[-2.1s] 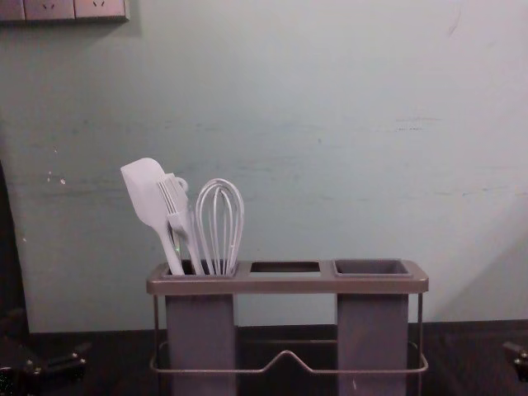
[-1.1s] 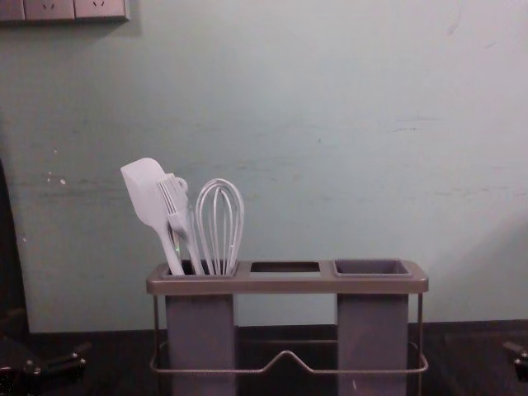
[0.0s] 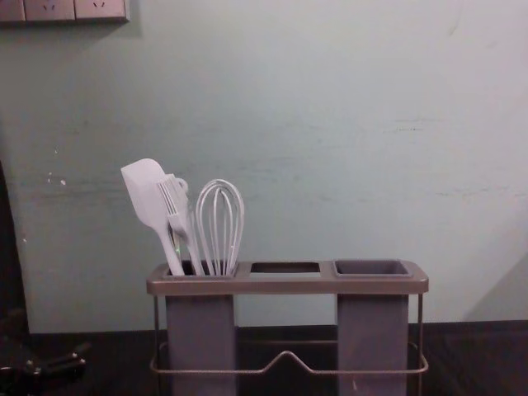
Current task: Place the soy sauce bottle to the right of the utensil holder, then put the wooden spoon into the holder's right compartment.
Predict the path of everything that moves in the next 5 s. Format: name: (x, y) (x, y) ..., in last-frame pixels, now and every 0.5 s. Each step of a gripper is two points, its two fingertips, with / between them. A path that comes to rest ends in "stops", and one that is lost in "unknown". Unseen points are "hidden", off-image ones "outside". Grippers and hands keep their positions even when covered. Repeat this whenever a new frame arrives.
robot's right gripper: outside outside outside outside (506, 374)/outside (512, 367)/outside outside outside outside (488, 272)/(506, 260) (454, 263)/(474, 254)

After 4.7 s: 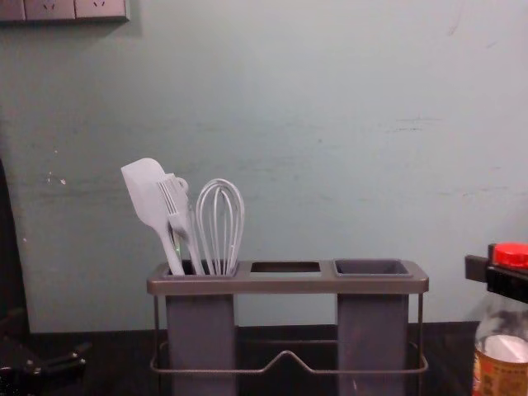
soy sauce bottle with red cap: (505, 335) (489, 332) (475, 329) (466, 329) (455, 337) stops
robot's right gripper: (469, 267)/(488, 256) (452, 259)/(472, 251) (447, 263)/(467, 256) (442, 258)/(463, 253) (447, 229)/(493, 220) (482, 198)/outside (437, 225)/(489, 206) outside/(421, 348) outside/(421, 389) outside/(423, 392) outside

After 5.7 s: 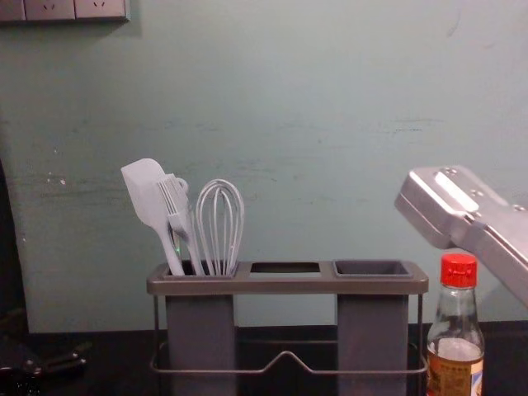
wooden spoon: hidden hidden hidden hidden hidden hidden hidden hidden (398, 353) (432, 294) (439, 282)
robot's right gripper: outside outside outside outside outside outside outside outside (341, 322)/(403, 280) (367, 230)/(439, 191) (368, 229)/(439, 189)

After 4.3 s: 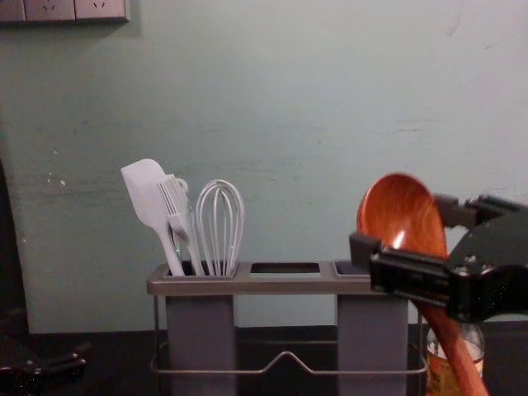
wooden spoon: (429, 301) (437, 283) (441, 280) (415, 214) (388, 148) (372, 151) (356, 153) (341, 155) (347, 198) (353, 236) (354, 249)
robot's right gripper: (360, 247)/(428, 207) (368, 229)/(440, 190) (372, 221)/(444, 182) (370, 114)/(437, 80) (327, 92)/(383, 59) (299, 91)/(348, 55) (290, 80)/(339, 47) (292, 104)/(343, 73) (301, 158)/(353, 127) (309, 187)/(361, 156) (312, 204)/(365, 173)

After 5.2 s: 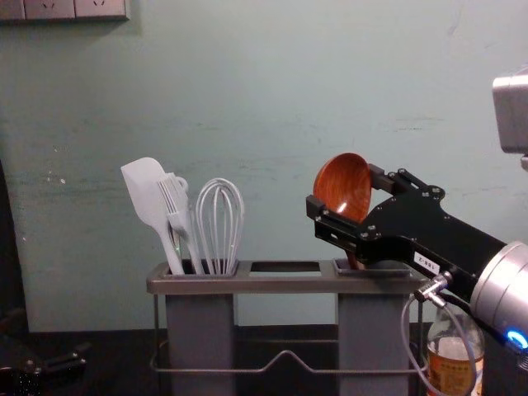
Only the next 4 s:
wooden spoon: (354, 254) (352, 275) stops
robot's right gripper: (312, 206)/(365, 175) (318, 172)/(384, 140) (344, 84)/(416, 52) (389, 71)/(467, 35) (508, 148)/outside outside outside (524, 333)/outside (525, 333)/outside

